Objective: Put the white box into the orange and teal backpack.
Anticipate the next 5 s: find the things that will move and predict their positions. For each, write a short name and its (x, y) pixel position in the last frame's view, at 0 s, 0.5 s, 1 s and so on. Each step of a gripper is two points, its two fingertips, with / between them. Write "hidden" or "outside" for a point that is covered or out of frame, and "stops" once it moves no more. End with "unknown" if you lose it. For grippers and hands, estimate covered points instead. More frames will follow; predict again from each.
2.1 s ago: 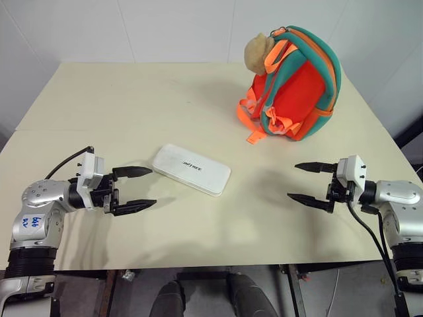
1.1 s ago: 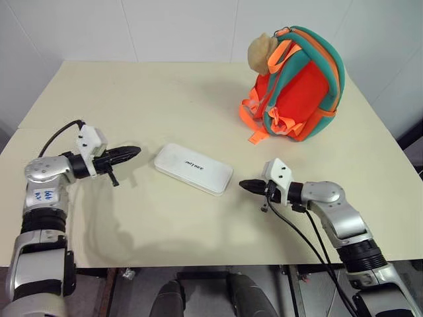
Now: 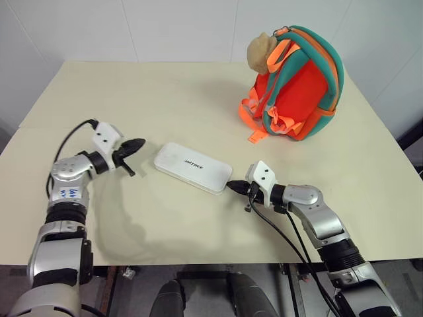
white box: (193, 168) (196, 170) (211, 182) (226, 193) (225, 195) (226, 195) (227, 196) (228, 195) (227, 195) (230, 193) (215, 178)
left gripper: (145, 139)/(146, 141) (163, 154)/(163, 156) (172, 175)/(172, 177) (184, 192)/(184, 194) (186, 194)/(185, 195) (192, 199)/(188, 200) (197, 204)/(192, 204) (204, 201)/(198, 204) (209, 196)/(203, 202) (210, 193)/(205, 199) (194, 182)/(191, 187)
right gripper: (226, 183)/(226, 185) (233, 182)/(233, 184) (251, 186)/(251, 188) (267, 191)/(267, 193) (268, 192)/(267, 199) (271, 192)/(268, 205) (274, 192)/(270, 211) (272, 195)/(269, 216) (269, 199)/(267, 221) (272, 204)/(270, 228) (295, 159)/(283, 178)

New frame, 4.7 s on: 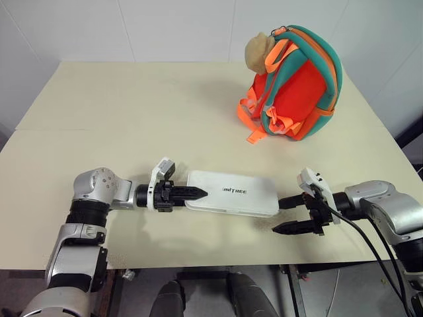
white box: (232, 193) (203, 168) (190, 173) (185, 174) (185, 171) (185, 168) (186, 167) (190, 166) (195, 166) stops
orange and teal backpack: (296, 85) (296, 85) (298, 83) (297, 82) (291, 80) (282, 80) (271, 81) (280, 93) (296, 113) (306, 119) (309, 118)
tan plush zipper charm: (259, 54) (259, 54) (261, 53) (259, 52) (252, 51) (243, 51) (232, 53) (242, 62) (261, 75) (272, 78) (272, 78)
left gripper: (208, 193)/(204, 197) (184, 174)/(182, 180) (174, 180)/(172, 185) (170, 183)/(169, 187) (170, 180)/(168, 185) (170, 179)/(168, 183) (170, 178)/(169, 182) (174, 177)/(173, 182) (178, 176)/(176, 182) stops
right gripper: (274, 204)/(272, 229) (310, 128)/(291, 144) (333, 109)/(310, 125) (343, 97)/(318, 111) (335, 99)/(310, 110) (317, 101)/(299, 110) (298, 101)/(290, 105) (304, 117)/(299, 120) (320, 143)/(314, 146) (335, 150)/(320, 157) (365, 130)/(340, 143)

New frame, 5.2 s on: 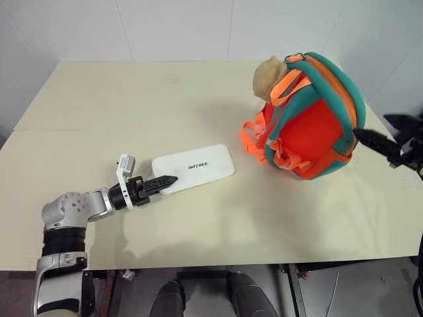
white box: (194, 168) (190, 169) (185, 169) (181, 168) (177, 167) (161, 170) (157, 176) (145, 139) (173, 136) (182, 140) (199, 145)
orange and teal backpack: (310, 118) (311, 118) (308, 116) (304, 113) (300, 110) (272, 122) (273, 152) (276, 155) (278, 156) stops
tan plush zipper charm: (270, 79) (270, 80) (266, 79) (260, 78) (253, 77) (219, 110) (243, 151) (257, 167) stops
left gripper: (178, 178)/(176, 183) (174, 179)/(172, 183) (170, 179)/(168, 183) (166, 178)/(165, 183) (163, 178)/(161, 183) (147, 184)/(147, 189) (143, 192)/(142, 195) (130, 168)/(127, 174) (154, 165)/(146, 163) (161, 166)/(155, 154) (174, 165)/(171, 146)
right gripper: (383, 116)/(353, 131) (309, 133)/(286, 150) (286, 129)/(266, 140) (266, 120)/(252, 126) (246, 111)/(239, 111) (235, 146)/(228, 145) (276, 188)/(272, 191) (280, 190)/(277, 193) (280, 191)/(276, 193) (276, 192)/(274, 195) (274, 193)/(271, 196)

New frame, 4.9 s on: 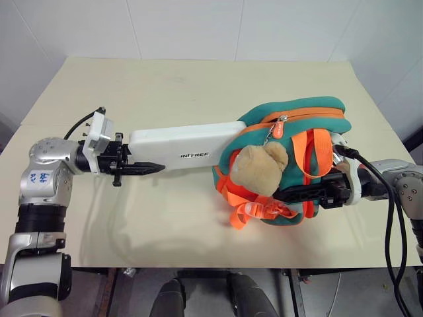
white box: (190, 145) (237, 142) hidden hidden hidden hidden hidden hidden hidden hidden hidden
tan plush zipper charm: (258, 168) (253, 166) (248, 154) (243, 157) (240, 159) (239, 160) (238, 158) (237, 158) (236, 158) (224, 154) (194, 140)
left gripper: (166, 167)/(163, 148) (205, 157)/(206, 138) (250, 161)/(252, 143) (221, 160)/(221, 136) (212, 153)/(211, 135) (218, 145)/(218, 139) (227, 142)/(227, 139) (232, 155)/(231, 138) (237, 172)/(234, 138) (222, 166)/(221, 140) (191, 145)/(190, 131)
right gripper: (275, 193)/(272, 196) (270, 192)/(267, 195) (264, 187)/(260, 189) (260, 188)/(257, 190) (259, 189)/(255, 191) (258, 188)/(255, 190) (257, 188)/(253, 190) (256, 189)/(253, 191) (255, 189)/(252, 191) stops

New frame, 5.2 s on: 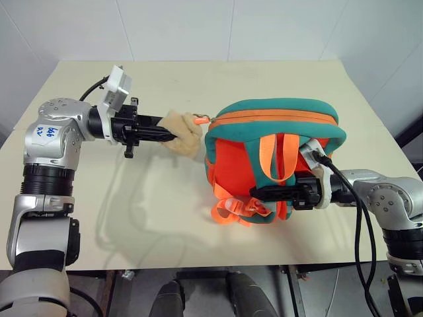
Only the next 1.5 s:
tan plush zipper charm: (180, 133) (183, 141) (192, 152) (198, 158)
left gripper: (177, 137)/(176, 124) (174, 156)/(172, 138) (174, 183)/(170, 159) (171, 206)/(165, 178)
right gripper: (252, 191)/(249, 193) (269, 189)/(264, 199) (290, 188)/(283, 207) (314, 182)/(305, 210)

